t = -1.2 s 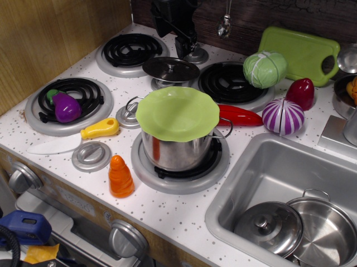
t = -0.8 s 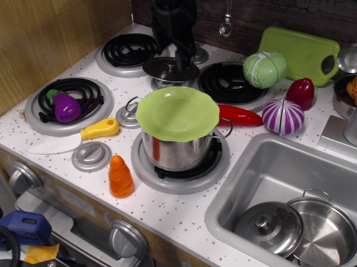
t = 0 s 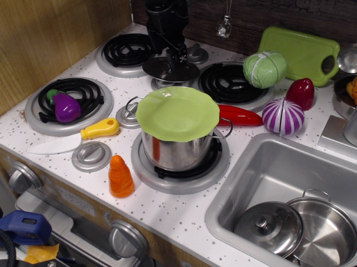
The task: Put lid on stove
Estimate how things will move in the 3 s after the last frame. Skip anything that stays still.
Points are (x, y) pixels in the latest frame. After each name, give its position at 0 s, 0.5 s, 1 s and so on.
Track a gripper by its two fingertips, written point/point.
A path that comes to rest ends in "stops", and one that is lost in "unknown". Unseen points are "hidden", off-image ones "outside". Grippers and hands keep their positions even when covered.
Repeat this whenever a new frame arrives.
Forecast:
black robot gripper: (158, 54)/(175, 68) (162, 51)/(178, 67) (164, 55)/(176, 67) (165, 58)/(174, 67) (166, 60)/(172, 66) (166, 60)/(171, 66) (163, 61)/(168, 67)

